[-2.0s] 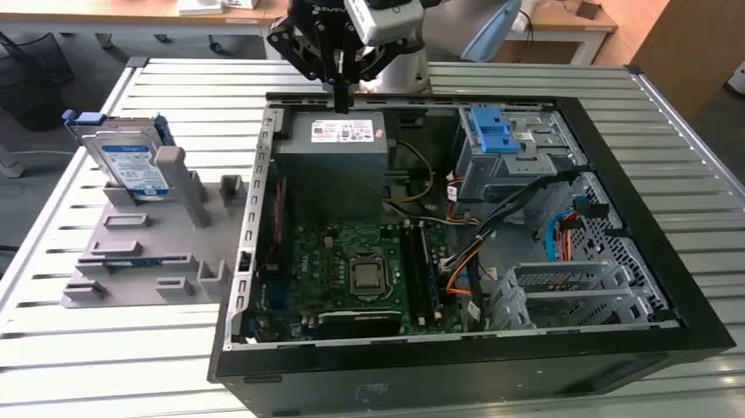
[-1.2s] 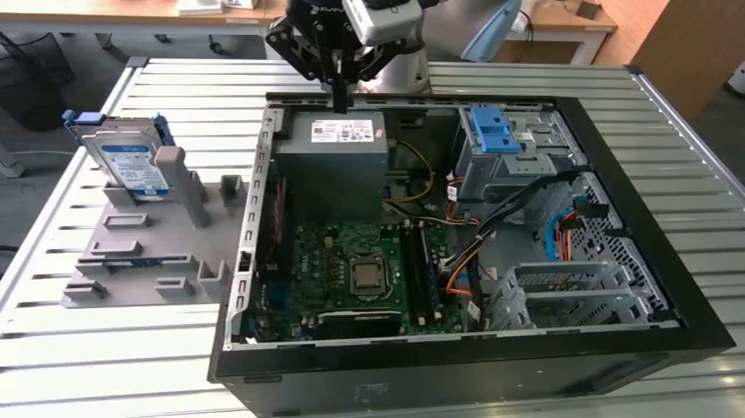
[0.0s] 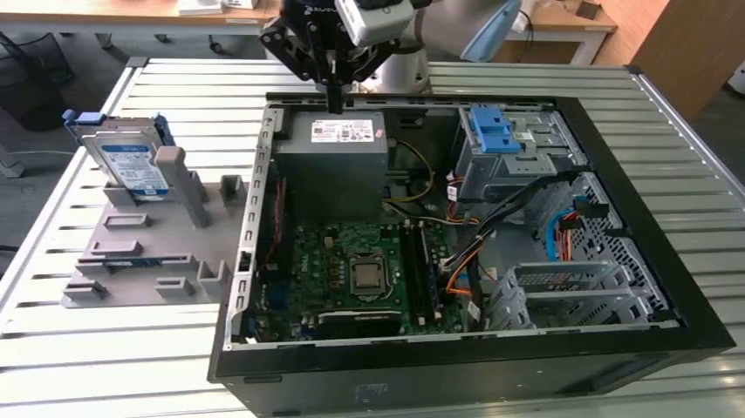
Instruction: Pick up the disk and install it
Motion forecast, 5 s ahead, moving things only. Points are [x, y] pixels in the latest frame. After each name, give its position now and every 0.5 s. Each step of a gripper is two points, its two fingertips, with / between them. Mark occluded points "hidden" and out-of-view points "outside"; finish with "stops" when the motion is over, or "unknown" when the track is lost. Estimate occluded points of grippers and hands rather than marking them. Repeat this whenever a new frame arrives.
gripper: [338, 110]/[338, 110] [335, 110]/[335, 110] [332, 110]/[332, 110] [329, 110]/[329, 110] [327, 111]/[326, 111] [324, 111]/[323, 111] [317, 110]/[317, 110] [310, 109]/[310, 109] [309, 109]/[309, 109] [309, 109]/[308, 109] [303, 109]/[302, 109]

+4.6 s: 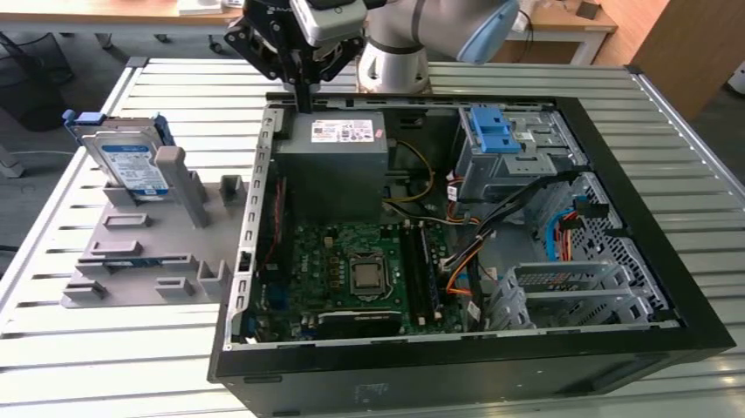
gripper: [308, 109]/[308, 109] [301, 109]/[301, 109] [294, 108]/[294, 108] [293, 108]/[292, 108] [292, 108]/[291, 108] [286, 108]/[285, 108] [283, 108]/[282, 108] [279, 108]/[278, 108] [275, 108]/[274, 108] stops

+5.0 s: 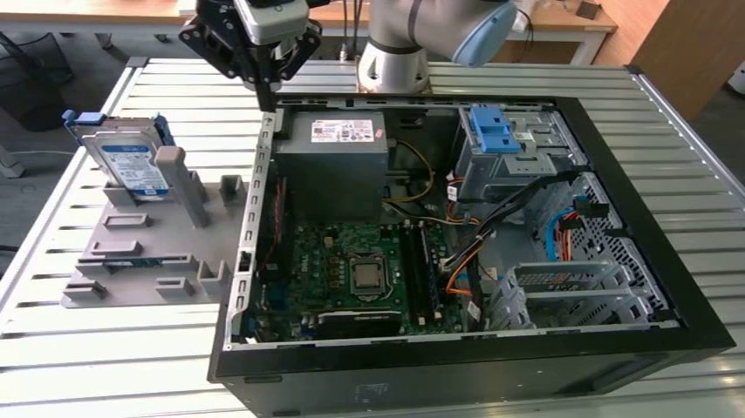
gripper: [272, 108]/[271, 108] [269, 108]/[268, 108] [266, 108]/[266, 108] [264, 108]/[263, 108] [261, 108]/[261, 108] [259, 108]/[258, 108] [257, 108]/[256, 108] [254, 108]/[254, 108] stops

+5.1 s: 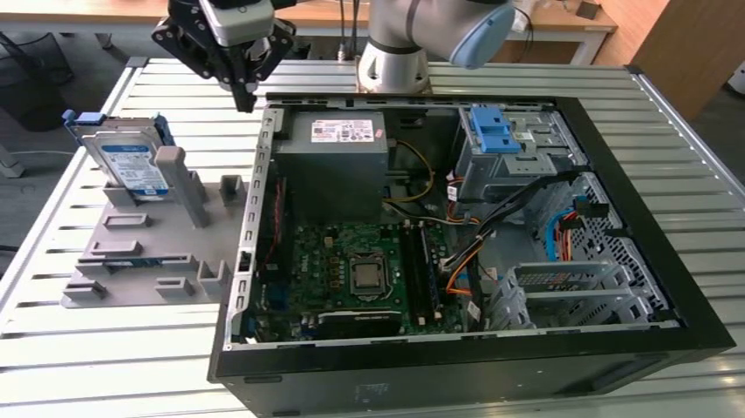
gripper: [249, 108]/[249, 108] [247, 108]/[246, 108] [244, 108]/[244, 108] [239, 106]/[239, 106] [230, 103]/[230, 103] [219, 101]/[218, 101] [212, 101]/[211, 101] [211, 101]/[211, 101] [206, 101]/[205, 101] [197, 100]/[196, 100] [187, 100]/[187, 100]

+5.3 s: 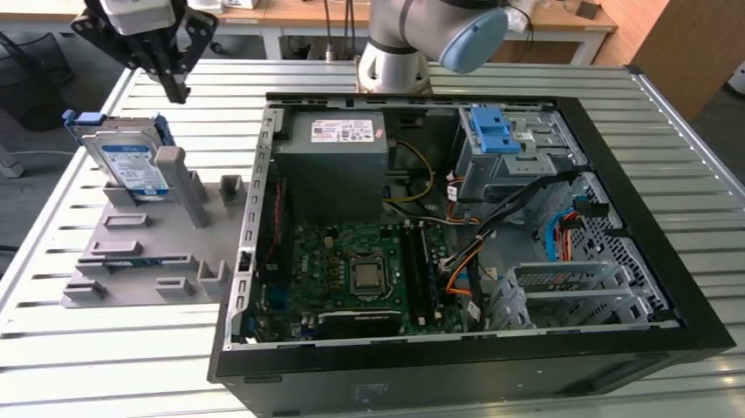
gripper: [182, 100]/[182, 99] [172, 99]/[172, 99] [158, 99]/[157, 99] [143, 99]/[142, 99] [130, 99]/[129, 99] [114, 98]/[114, 98] [100, 98]/[99, 98] [84, 97]/[83, 97] [75, 96]/[74, 96] stops

